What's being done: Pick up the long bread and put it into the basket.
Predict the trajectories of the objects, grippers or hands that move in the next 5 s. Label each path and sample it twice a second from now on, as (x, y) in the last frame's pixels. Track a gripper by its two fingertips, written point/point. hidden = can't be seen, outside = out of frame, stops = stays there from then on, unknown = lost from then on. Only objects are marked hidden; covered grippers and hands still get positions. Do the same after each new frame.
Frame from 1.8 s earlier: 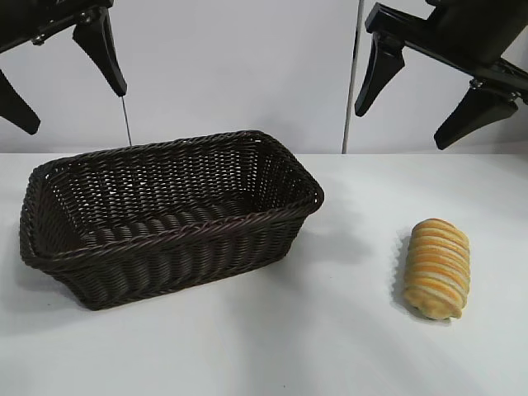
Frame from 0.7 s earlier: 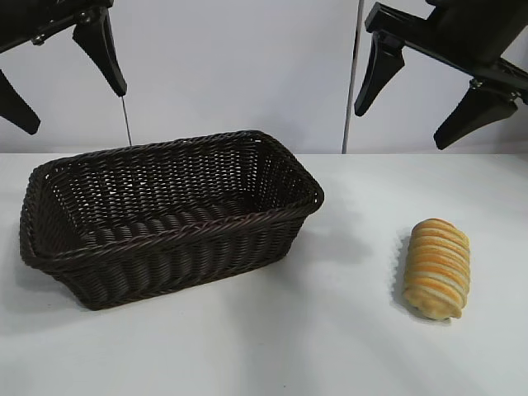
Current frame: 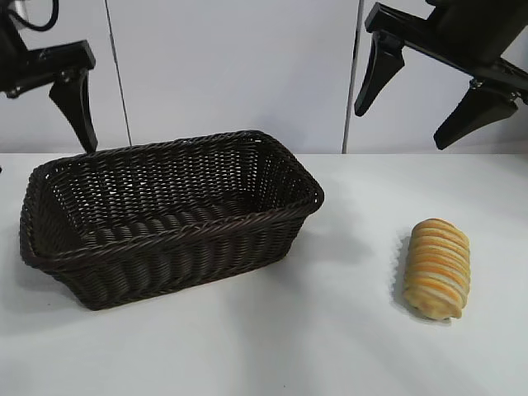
dark wicker basket: (170, 218) (170, 218) (177, 215) (178, 200) (205, 172) (223, 189) (226, 212) stops
left gripper: (0, 177)/(92, 153) (9, 252)/(100, 223) (48, 246)/(78, 240) (56, 202)/(75, 201) (82, 173)/(100, 171) (104, 196)/(122, 193) (90, 219)/(146, 209) (64, 180)/(148, 151) (36, 154)/(127, 121) (22, 140)/(116, 105) (23, 140)/(118, 104)
right gripper: (358, 116)/(439, 148) (358, 116)/(439, 148) (358, 116)/(439, 148) (358, 116)/(439, 148) (358, 116)/(439, 148) (358, 116)/(439, 148) (358, 116)/(439, 149) (359, 117)/(440, 150) (360, 120)/(443, 152) (361, 121)/(444, 153) (392, 138)/(479, 157)

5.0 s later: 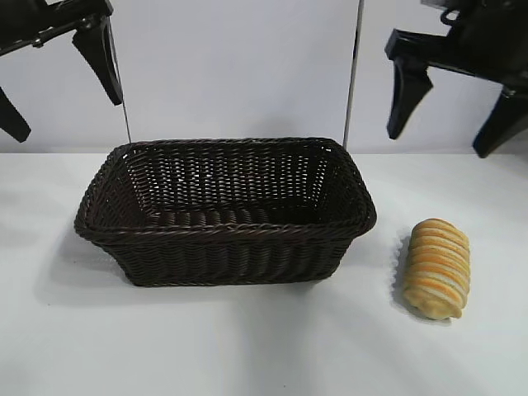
long striped bread: (436, 269) (436, 269) (436, 269) (435, 269) (429, 270) (423, 197) (374, 140) (317, 124) (257, 176) (224, 216) (210, 233)
right gripper: (392, 138)/(479, 157) (468, 181)/(526, 199) (438, 219)/(524, 246) (422, 240)/(494, 265) (427, 257)/(446, 263) (418, 181)/(437, 185) (367, 131)/(380, 126) (311, 122)/(323, 113) (271, 179)/(258, 166) (258, 191)/(249, 173) (272, 166)/(301, 150)

